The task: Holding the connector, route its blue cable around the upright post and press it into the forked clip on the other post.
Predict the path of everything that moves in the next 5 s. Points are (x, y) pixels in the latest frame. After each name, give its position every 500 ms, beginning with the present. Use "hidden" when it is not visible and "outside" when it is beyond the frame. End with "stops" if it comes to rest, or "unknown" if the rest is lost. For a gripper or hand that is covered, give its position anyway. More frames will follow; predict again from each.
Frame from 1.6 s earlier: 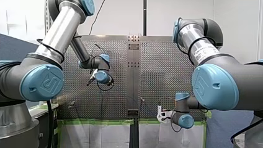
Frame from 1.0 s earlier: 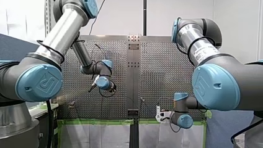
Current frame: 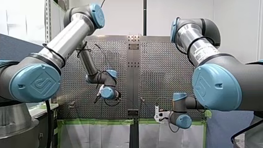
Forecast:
blue cable with connector: (123, 95) (123, 96) (123, 96) (122, 96) (122, 96) (122, 96) (121, 97) (121, 97) (121, 98) stops
robot's left gripper: (119, 97) (123, 102) (125, 100) (128, 100) (129, 101) (129, 101) (129, 102) (128, 108) (129, 107) (128, 106) (127, 106)

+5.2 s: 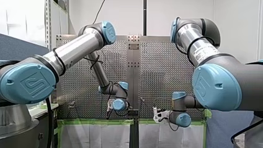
blue cable with connector: (119, 100) (119, 100) (119, 100) (119, 101) (120, 101) (121, 102) (123, 101) (124, 101) (125, 101) stops
robot's left gripper: (127, 106) (126, 107) (125, 103) (126, 104) (130, 105) (132, 104) (133, 102) (135, 99) (134, 98) (133, 98) (131, 96)
robot's right gripper: (161, 113) (162, 113) (163, 112) (166, 111) (169, 107) (173, 106) (175, 101) (175, 100) (177, 99) (177, 97) (178, 95)

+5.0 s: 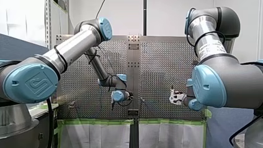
robot's left gripper: (131, 96) (130, 96) (130, 98) (133, 104) (139, 103) (139, 101) (140, 101) (141, 101) (141, 96) (136, 94) (132, 86)

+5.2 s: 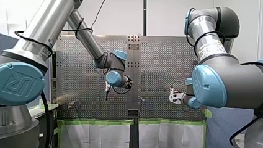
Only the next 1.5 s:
robot's left gripper: (130, 84) (126, 82) (122, 77) (121, 65)

